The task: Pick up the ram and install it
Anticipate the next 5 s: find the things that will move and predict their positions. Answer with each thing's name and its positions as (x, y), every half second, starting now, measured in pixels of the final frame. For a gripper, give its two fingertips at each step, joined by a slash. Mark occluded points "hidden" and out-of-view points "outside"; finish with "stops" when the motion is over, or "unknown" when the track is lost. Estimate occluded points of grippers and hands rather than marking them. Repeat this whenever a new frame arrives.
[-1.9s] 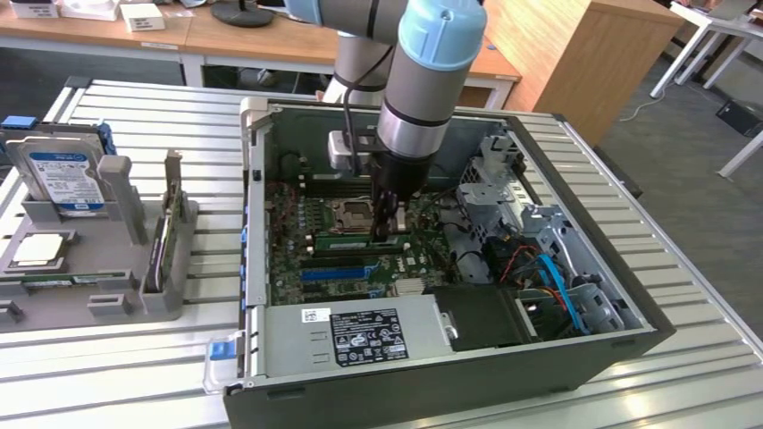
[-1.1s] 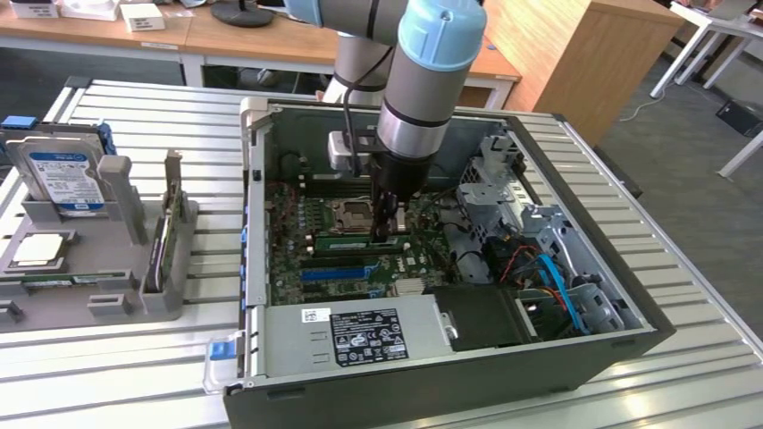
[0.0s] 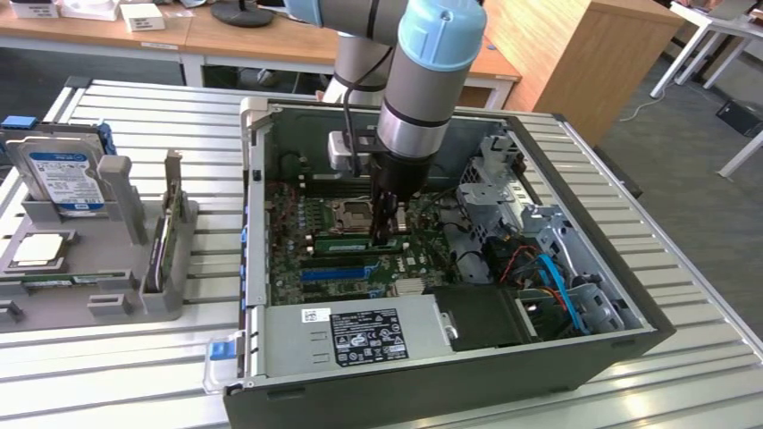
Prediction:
black robot gripper: (378, 245)/(378, 235) (380, 242)/(380, 232) (381, 239)/(381, 228) (382, 236)/(382, 226) (383, 234)/(383, 223) (384, 231)/(384, 220) stops

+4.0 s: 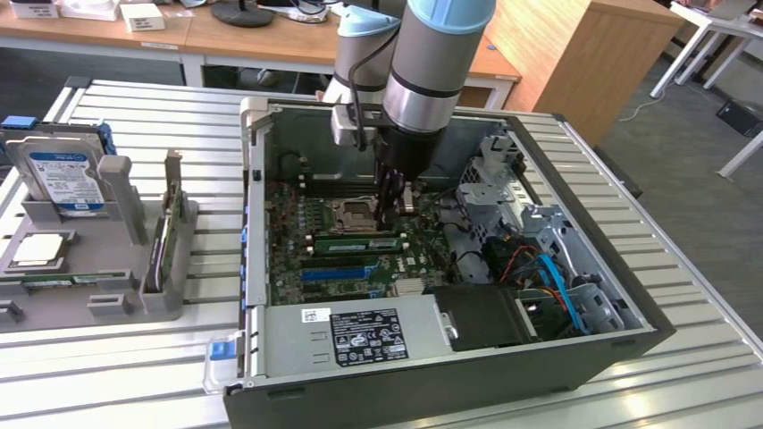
black robot gripper: (384, 230)/(384, 219) (385, 229)/(385, 220) (386, 228)/(386, 221) (388, 227)/(388, 221) (390, 226)/(390, 222) (397, 226)/(397, 222) (405, 226)/(405, 222) stops

